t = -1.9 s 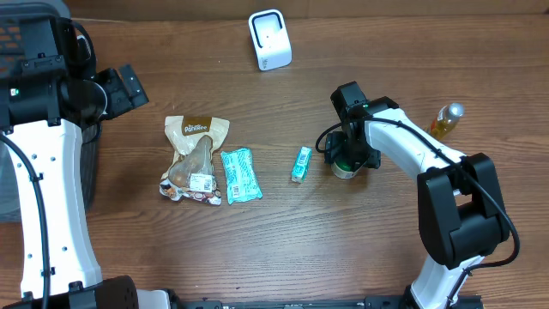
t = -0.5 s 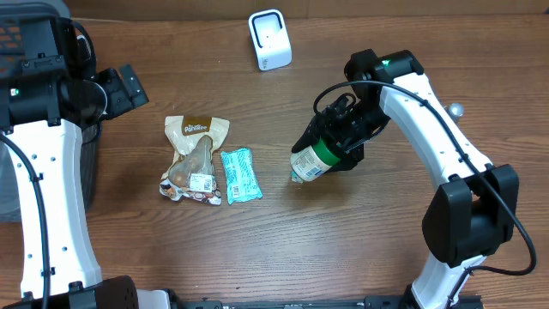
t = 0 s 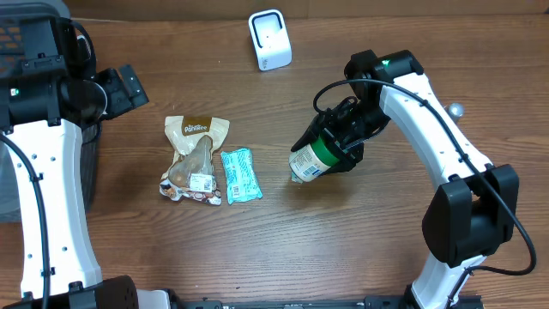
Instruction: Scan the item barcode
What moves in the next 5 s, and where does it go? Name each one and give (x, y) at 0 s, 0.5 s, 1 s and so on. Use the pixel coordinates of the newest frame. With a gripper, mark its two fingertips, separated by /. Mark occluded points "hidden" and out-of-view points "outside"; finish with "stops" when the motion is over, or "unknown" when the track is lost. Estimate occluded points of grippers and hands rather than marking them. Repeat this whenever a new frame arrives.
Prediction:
white jar with green lid: (313, 160) (311, 160) (311, 155) (317, 98) (324, 27) hidden hidden (273, 4) (268, 4) (280, 4) (348, 28)
robot's right gripper: (296, 153)/(316, 173) (294, 153)/(314, 173) (294, 151)/(313, 172) (317, 115)/(339, 127) (308, 18)/(333, 23) (277, 11)/(300, 12) (262, 4)/(284, 3) (261, 4)/(281, 3) (255, 7)/(275, 5) (255, 11)/(276, 10) (354, 27)/(381, 33)

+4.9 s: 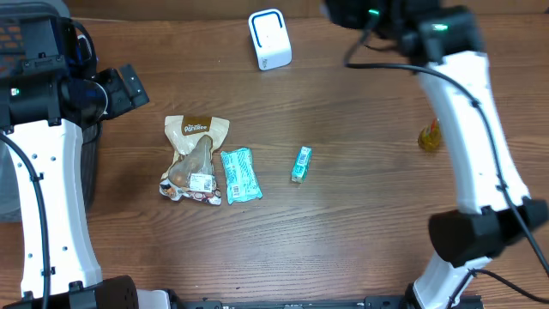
white jar with green lid: (341, 9) (372, 105) (375, 146) (377, 143) (378, 146) (417, 153) (426, 155) stops
robot's right gripper: (336, 7)/(363, 12) (358, 103)/(383, 108) (359, 144)/(393, 148) (353, 94)/(393, 101) (318, 140)/(353, 147) (363, 144)/(403, 149) (350, 124)/(390, 134) (339, 122)/(376, 134) (338, 119)/(375, 131) (349, 122)/(360, 126) (318, 148)/(326, 150)

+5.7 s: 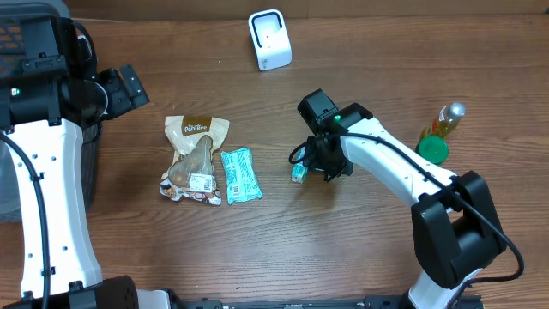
small teal tissue pack: (301, 164) (301, 164) (301, 164) (301, 164) (301, 164) (301, 164) (299, 164) (291, 162) (284, 160) stops
robot's right gripper: (318, 169)/(324, 170) (319, 169)/(319, 169) (316, 166)/(316, 166) (316, 167)/(316, 167) (317, 171)/(317, 171) (311, 172)/(311, 172) (312, 173)/(312, 173) (292, 162)/(304, 164) (296, 155)/(308, 159) (293, 158)/(302, 161) (290, 159)/(297, 163)

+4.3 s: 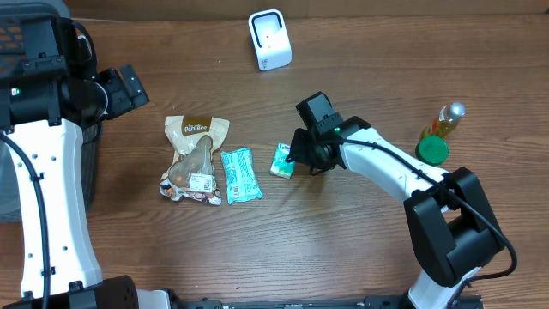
small teal tissue pack: (284, 160) (284, 160) (285, 161) (295, 150) (316, 135) (329, 139) (331, 141) (331, 141) (328, 136) (315, 143) (314, 153)
robot's right gripper: (294, 154)/(304, 158) (290, 160)/(298, 163) (291, 163)/(297, 165) (299, 158)/(299, 158) (323, 129)/(323, 129) (341, 136)/(341, 136) (341, 137)/(341, 137) (341, 137)/(341, 137) (340, 133)/(340, 133) (327, 139)/(327, 139) (321, 153)/(321, 153)

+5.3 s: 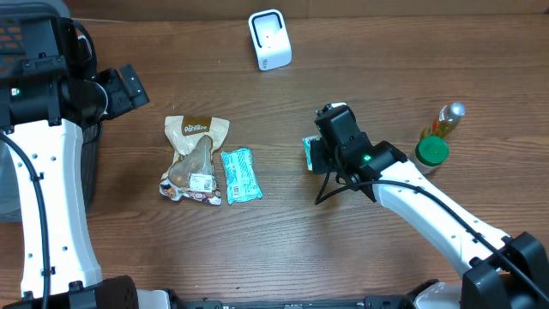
small teal tissue pack: (316, 153) (323, 164) (327, 164) (331, 163) (335, 163) (335, 160) (335, 158) (323, 136) (309, 143) hidden hidden
robot's right gripper: (321, 149)/(321, 149) (320, 116)/(320, 116) (327, 144)/(353, 142) (338, 154)/(355, 155) (336, 158)/(350, 157) (337, 168)/(348, 168) (342, 161)/(342, 161) (330, 140)/(330, 140) (319, 147)/(319, 147) (346, 29)/(346, 29) (303, 8)/(303, 8)

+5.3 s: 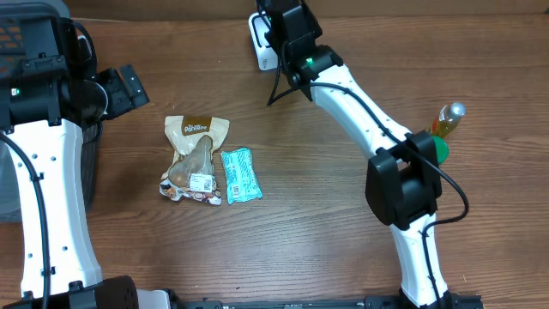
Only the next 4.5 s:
robot's right gripper: (291, 19)/(291, 19) (288, 19)/(288, 19) (283, 25)/(283, 25) (272, 31)/(272, 31) (361, 113)/(362, 113) (383, 134)/(395, 136) (349, 126)/(374, 132) (262, 141)/(287, 137) (244, 146)/(268, 140) (241, 154)/(265, 147)

